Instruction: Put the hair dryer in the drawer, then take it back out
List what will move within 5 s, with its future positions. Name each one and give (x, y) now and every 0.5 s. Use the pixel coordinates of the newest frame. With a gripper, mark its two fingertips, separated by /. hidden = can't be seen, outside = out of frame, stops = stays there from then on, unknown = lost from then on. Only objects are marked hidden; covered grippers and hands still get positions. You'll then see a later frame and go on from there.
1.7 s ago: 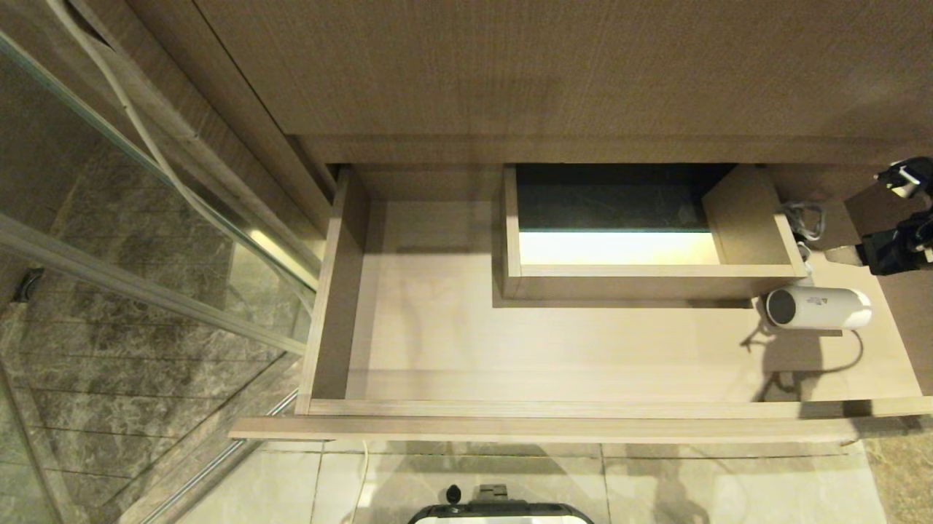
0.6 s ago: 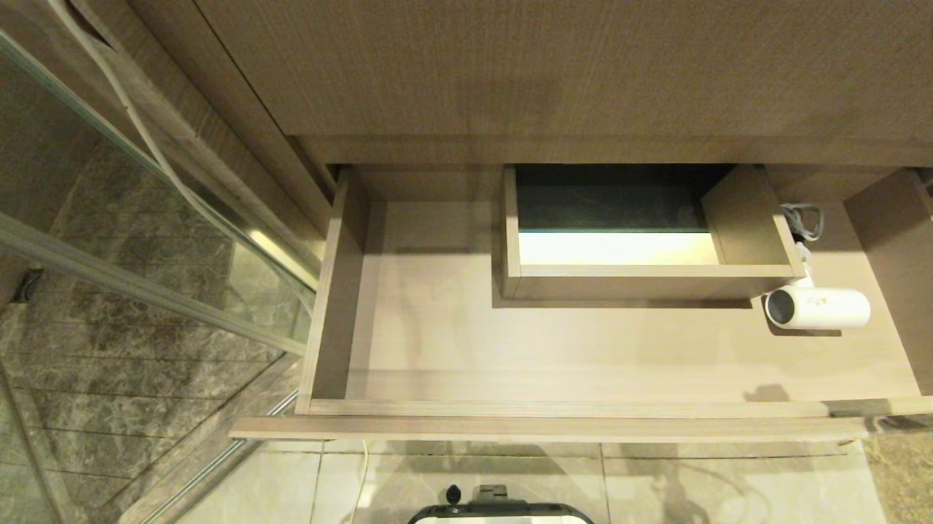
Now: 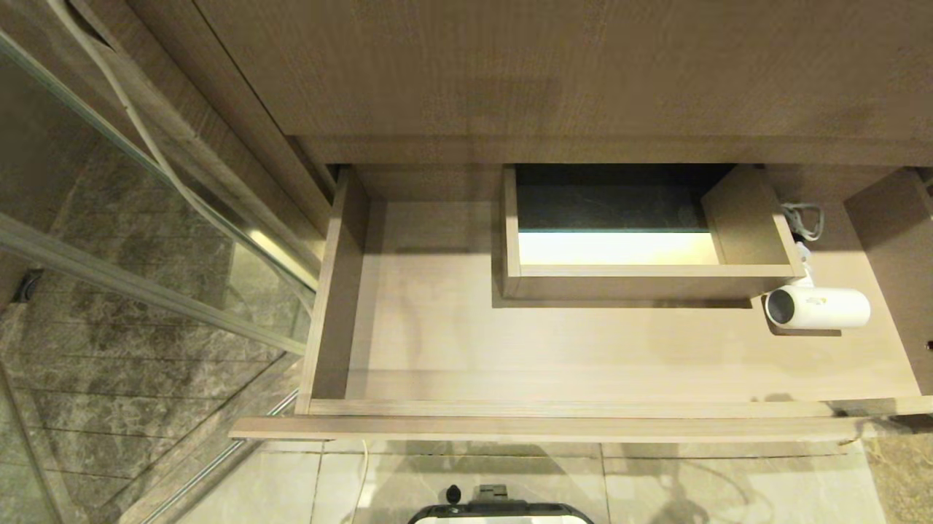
white hair dryer: (813, 290) (806, 271) (786, 219) hidden hidden hidden hidden hidden hidden hidden hidden
wide wooden drawer: (620, 309) (618, 287) (615, 247) (611, 208) (609, 192) stops
right gripper: outside (889, 377)/(929, 298) (903, 312)/(921, 254) outside outside outside outside outside outside outside outside

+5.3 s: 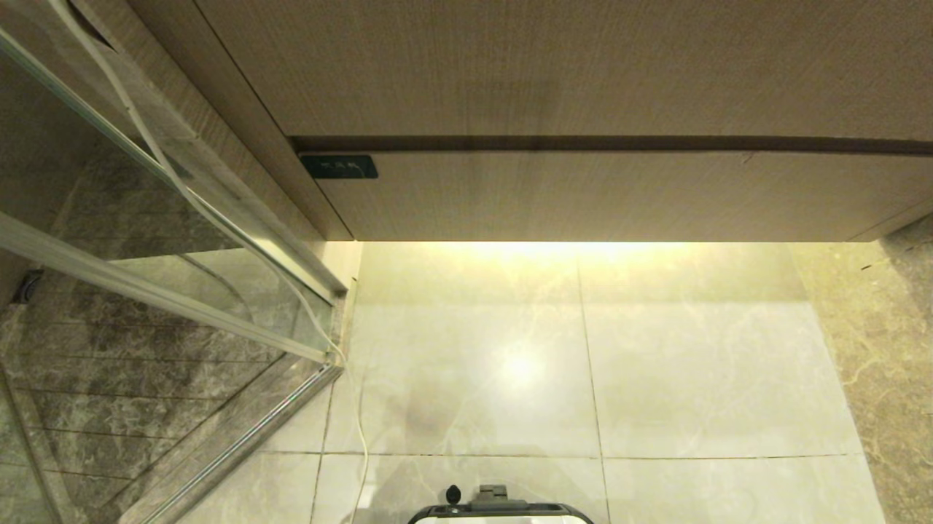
right gripper: outside outside outside outside outside outside outside outside (865, 294)/(867, 290) (823, 273)/(826, 269) (775, 248)/(778, 244)

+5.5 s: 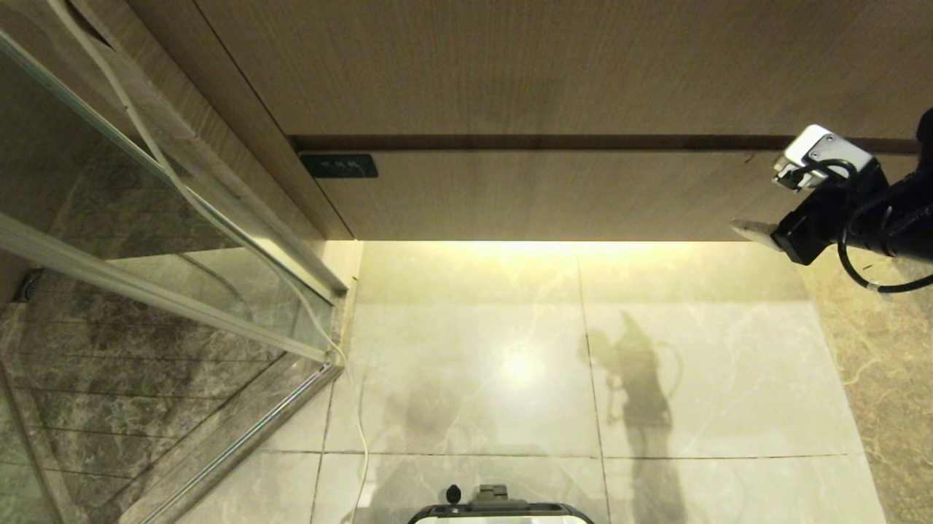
white hair dryer: hidden hidden hidden hidden hidden hidden hidden hidden (769, 175) (775, 191) (777, 197)
wide wooden drawer: (609, 189) (609, 189) (609, 189) (609, 189) (609, 189) (609, 189) (609, 190) (610, 198) (613, 218) (614, 229) (614, 233)
right gripper: (730, 226)/(733, 221) (737, 226)/(753, 186) (744, 226)/(773, 150) (734, 223)/(763, 148) (726, 218)/(753, 145) (718, 214)/(746, 143) (714, 216)/(744, 146) (723, 233)/(751, 167) (741, 268)/(760, 218) (780, 294)/(795, 259) (881, 358)/(904, 306)

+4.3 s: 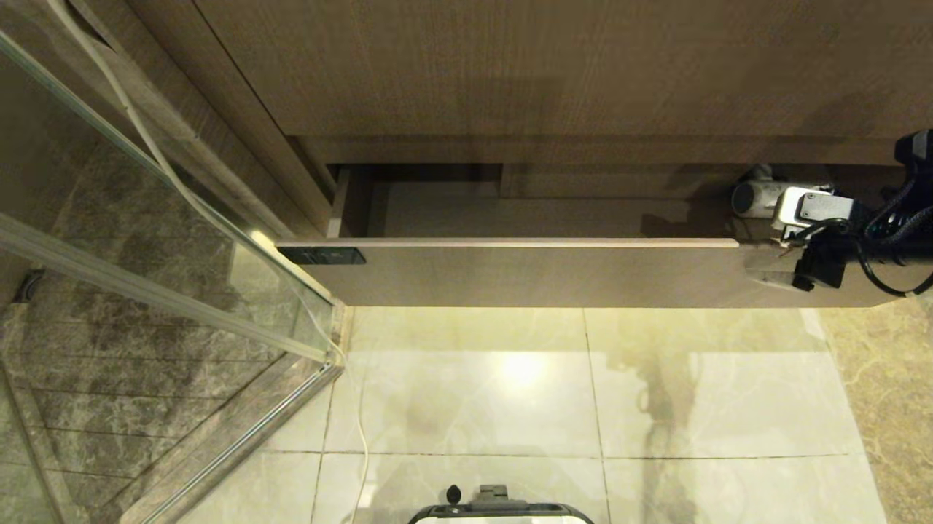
white hair dryer: (774, 189) (776, 195) (779, 204) (786, 221) (794, 242) (803, 264) (811, 285) (816, 297) stops
wide wooden drawer: (614, 227) (614, 232) (614, 239) (615, 251) (616, 264) (617, 281) (619, 302) (621, 316) stops
right gripper: (746, 272)/(758, 243) (848, 337)/(867, 290) (908, 376)/(932, 319) outside outside outside outside outside (875, 263)/(908, 226) (850, 276)/(884, 234) (819, 282)/(850, 239)

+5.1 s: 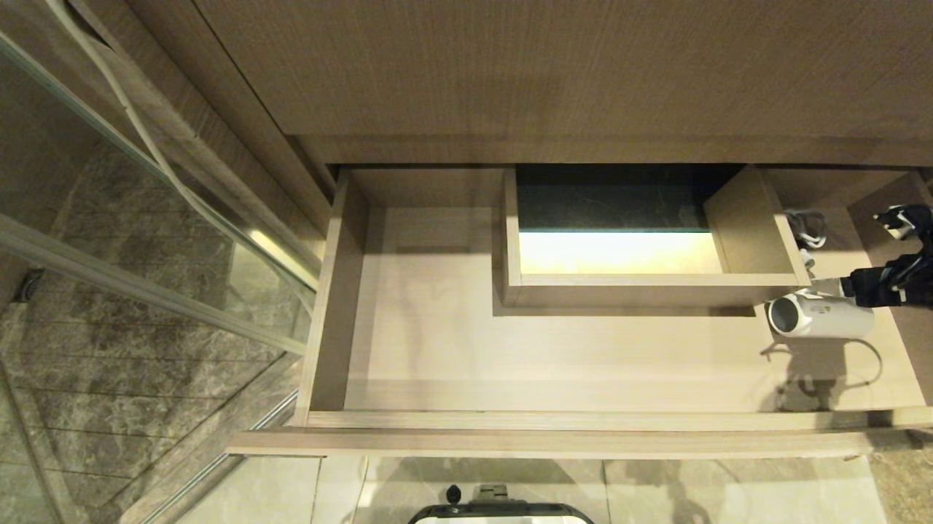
white hair dryer: (816, 297) (819, 303) (822, 307) (826, 311) (840, 302) (868, 288) (901, 279) (919, 278) hidden hidden hidden
right gripper: (811, 284)/(841, 240) (786, 296)/(810, 246) (778, 299)/(798, 251) (783, 296)/(797, 258) (802, 287)/(809, 261) (827, 269)/(835, 245) (862, 258)/(869, 236) outside outside outside outside

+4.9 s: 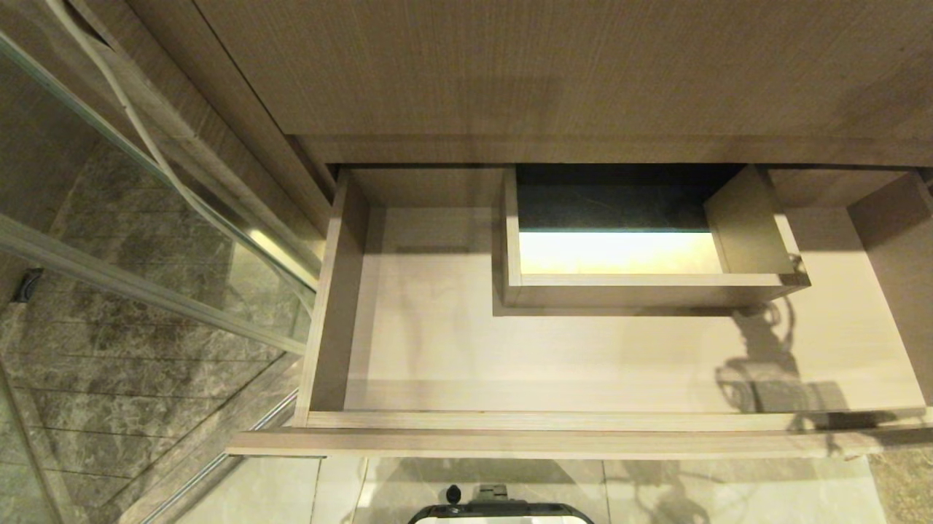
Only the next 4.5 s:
wide wooden drawer: (621, 316) (619, 324) (618, 331) (615, 338) (608, 342) (602, 347) (599, 349) (601, 369) (605, 403) (606, 413)

